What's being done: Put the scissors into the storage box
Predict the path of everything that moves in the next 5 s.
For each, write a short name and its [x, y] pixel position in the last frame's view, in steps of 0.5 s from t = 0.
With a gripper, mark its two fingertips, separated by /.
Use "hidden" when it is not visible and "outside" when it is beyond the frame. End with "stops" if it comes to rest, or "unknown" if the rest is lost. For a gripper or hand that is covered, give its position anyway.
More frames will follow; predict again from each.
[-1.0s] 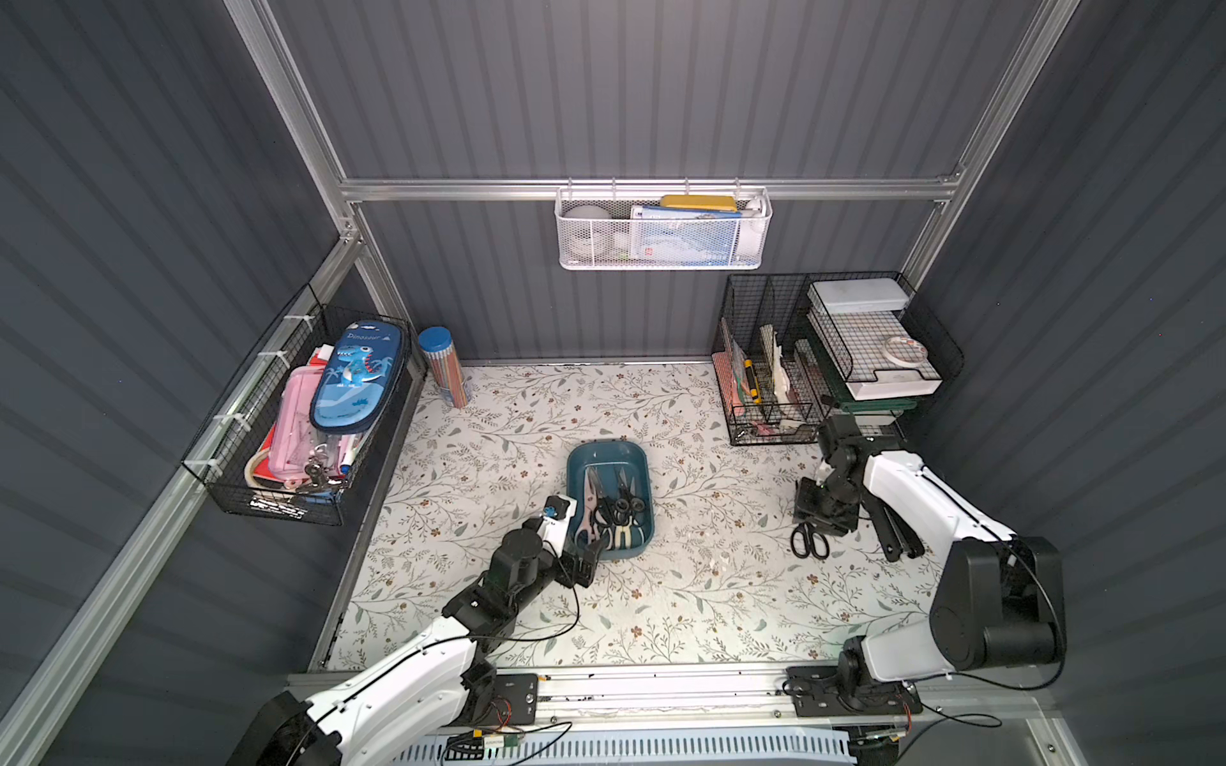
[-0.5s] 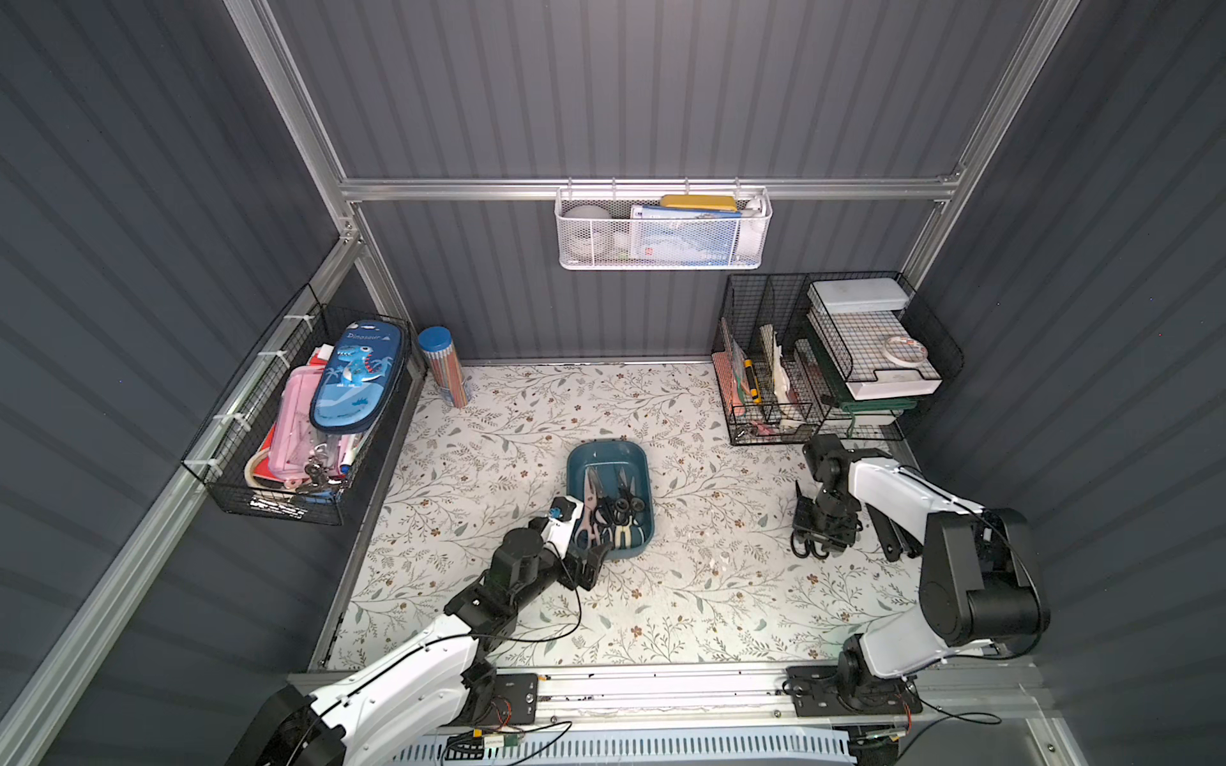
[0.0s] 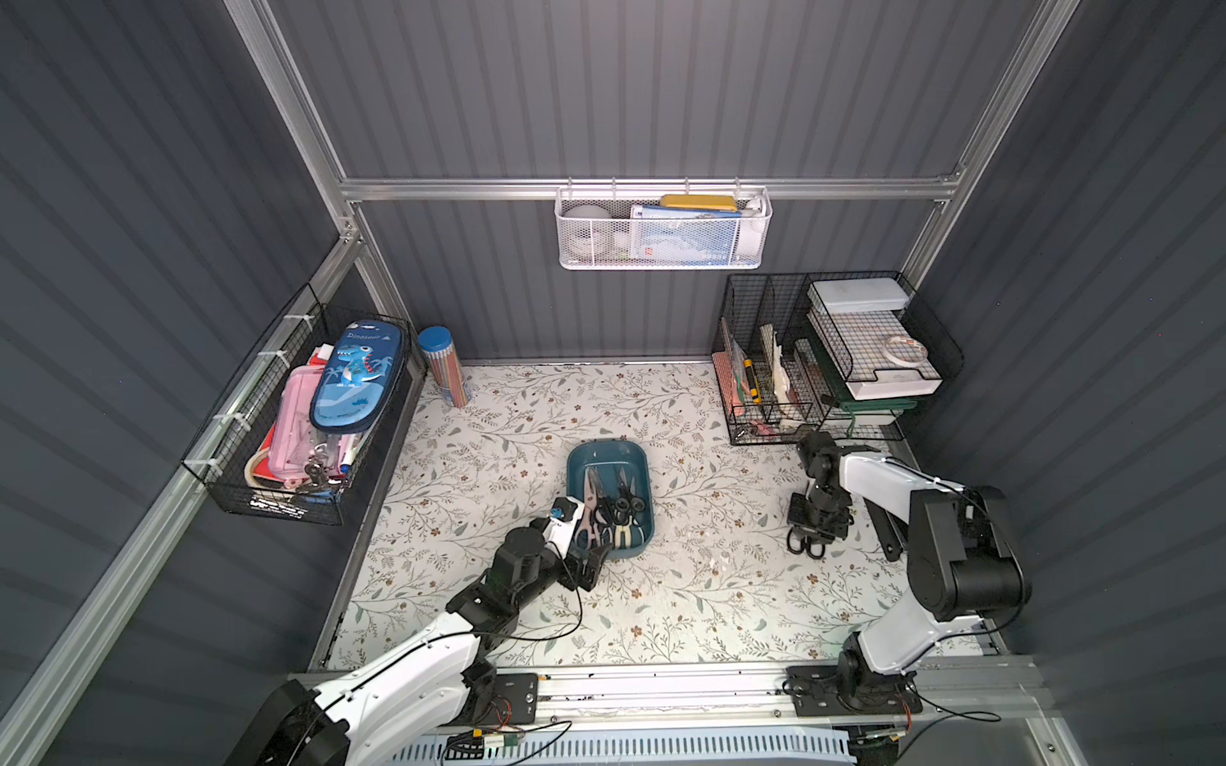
black scissors: [806, 525] [764, 523] [720, 515] [678, 492] [617, 496] stops
left gripper: [584, 538]/[607, 548] [584, 538]/[607, 548] [584, 534]/[607, 542] [571, 536]/[592, 539] [566, 536]/[585, 538] [551, 534]/[572, 536] [482, 481]/[549, 470] [452, 511]/[528, 505] [471, 491]/[536, 487] [464, 474]/[526, 466] [460, 468]/[523, 458]
right gripper: [797, 521]/[818, 530] [755, 521]/[774, 525] [711, 515]/[730, 519] [670, 492]/[688, 496] [609, 496]/[626, 500] [604, 501]/[628, 505] [755, 434]/[775, 447] [779, 463]/[780, 485] [788, 461]/[827, 466] [788, 464]/[843, 469] [789, 453]/[843, 456]

